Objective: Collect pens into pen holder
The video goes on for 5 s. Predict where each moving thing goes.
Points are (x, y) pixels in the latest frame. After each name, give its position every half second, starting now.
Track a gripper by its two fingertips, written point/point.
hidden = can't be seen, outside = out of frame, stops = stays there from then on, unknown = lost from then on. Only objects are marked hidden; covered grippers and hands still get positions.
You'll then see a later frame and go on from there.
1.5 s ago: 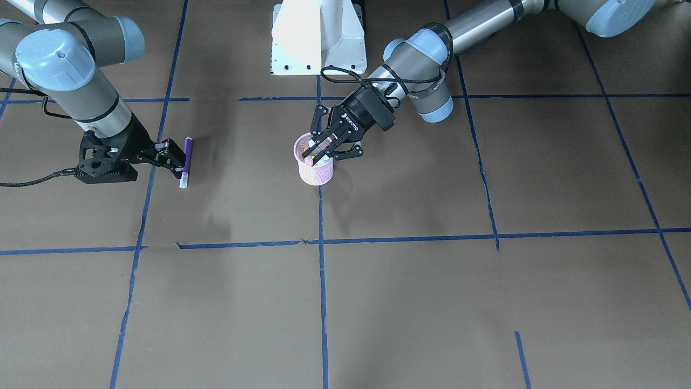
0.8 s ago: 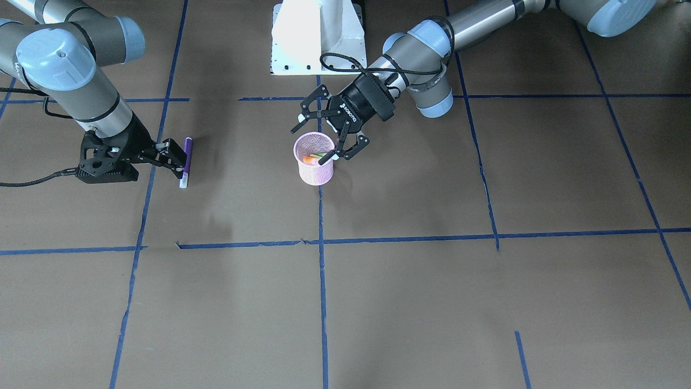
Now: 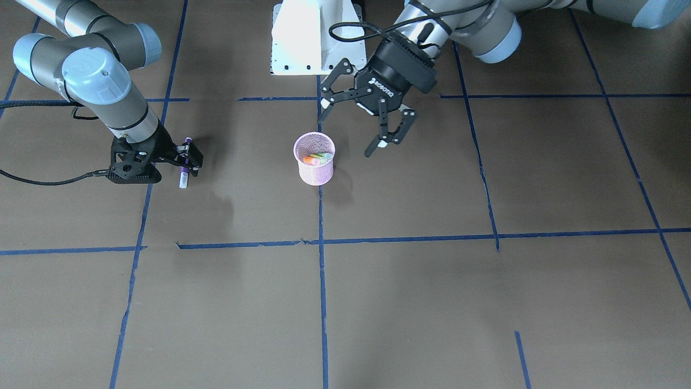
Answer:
purple pen: (186, 162) (186, 162) (186, 162) (186, 162) (186, 162) (186, 162) (186, 162) (189, 159) (193, 157) (219, 142) (245, 128)
robot's left gripper: (358, 154)/(316, 124) (428, 158)/(381, 135) (437, 159)/(391, 136) (438, 158)/(391, 136) (438, 159)/(391, 137) (437, 158)/(391, 136) (436, 158)/(390, 136) (437, 158)/(390, 136) (443, 162)/(397, 142) (488, 170)/(440, 156) (579, 178)/(526, 164)
robot's right gripper: (195, 175)/(156, 176) (200, 175)/(162, 175) (204, 175)/(166, 176) (206, 180)/(169, 183) (200, 183)/(174, 185) (195, 184)/(178, 185) (193, 184)/(178, 185) (193, 182)/(186, 183) (197, 177)/(189, 178) (202, 164)/(193, 167) (237, 146)/(227, 150)

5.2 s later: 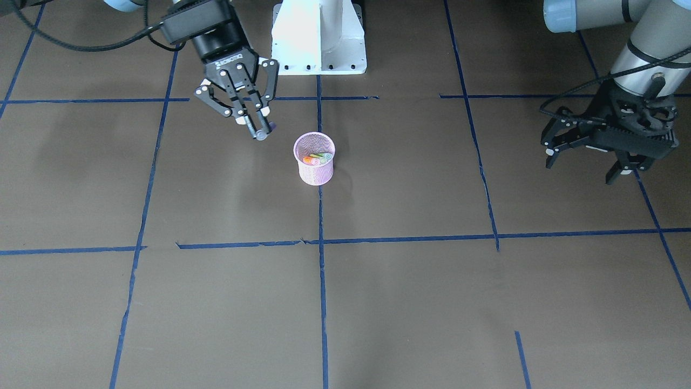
purple pen: (255, 122) (270, 125) (285, 127) (299, 131) (308, 139) (312, 141) (317, 143) stops
robot's left gripper: (601, 180)/(546, 165) (622, 188)/(567, 173) (626, 188)/(572, 174) (628, 187)/(575, 173) (629, 187)/(575, 173) (628, 186)/(575, 173) (650, 186)/(595, 172) outside/(649, 167) outside outside outside
robot's right gripper: (259, 137)/(249, 141) (305, 128)/(297, 132) (306, 134)/(298, 138) (313, 146)/(305, 150) (321, 147)/(312, 152) (332, 133)/(308, 145) (319, 127)/(279, 148) (195, 176)/(148, 190) (14, 197)/outside outside outside

